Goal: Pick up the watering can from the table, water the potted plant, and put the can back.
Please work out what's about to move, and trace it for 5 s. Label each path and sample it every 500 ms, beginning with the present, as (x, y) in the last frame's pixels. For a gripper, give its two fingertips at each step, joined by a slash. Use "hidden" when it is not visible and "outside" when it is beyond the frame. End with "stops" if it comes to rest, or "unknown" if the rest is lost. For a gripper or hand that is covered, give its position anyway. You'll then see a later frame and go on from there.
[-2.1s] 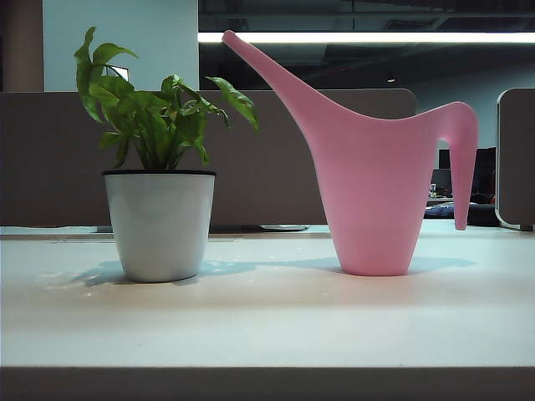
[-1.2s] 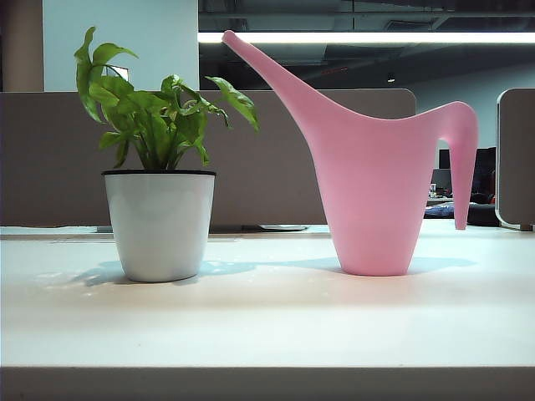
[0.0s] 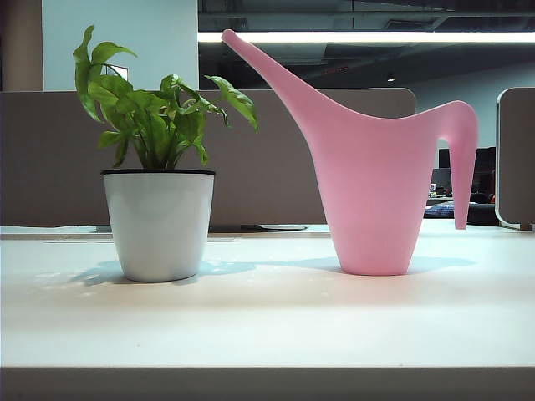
robot's right gripper: outside outside outside (533, 38)/(533, 38) (485, 108)/outside (447, 172)/(504, 173) (441, 187)/(496, 187) (449, 180)/(491, 183) (443, 168)/(474, 169) (439, 172)/(467, 173) (444, 172)/(457, 173)

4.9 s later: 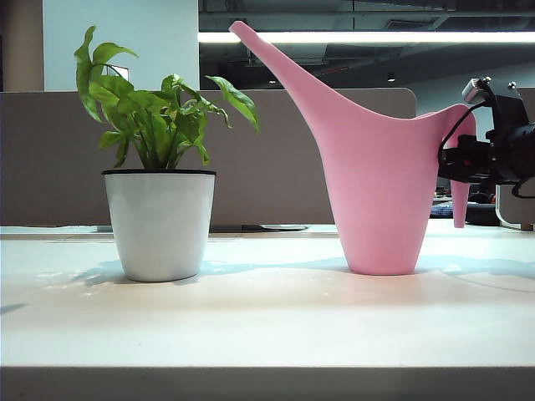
pink watering can: (376, 162) (376, 162) (379, 135) (383, 97) (370, 90) (369, 81) (372, 84) (375, 87) (379, 79) (378, 70) (376, 73)
robot's right gripper: (444, 172)/(457, 173) (444, 171)/(457, 172) (449, 137)/(463, 137) (456, 87)/(471, 85) (431, 68)/(445, 63) (420, 42)/(434, 34) (419, 41)/(431, 30) (411, 18)/(422, 3) (413, 2)/outside outside outside

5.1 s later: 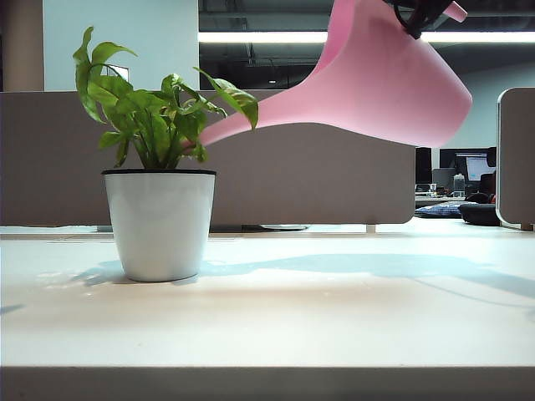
pink watering can: (376, 74) (378, 76) (377, 73) (397, 107) (391, 148) (386, 162) (379, 164) stops
robot's right gripper: outside (434, 21)/(448, 11) (439, 61)/(455, 59) (469, 108)/(486, 110) (460, 160)/(475, 162) (453, 168)/(468, 170) (448, 185)/(470, 187) (451, 160)/(481, 163) (473, 154)/(510, 157) (526, 6)/(530, 7) outside

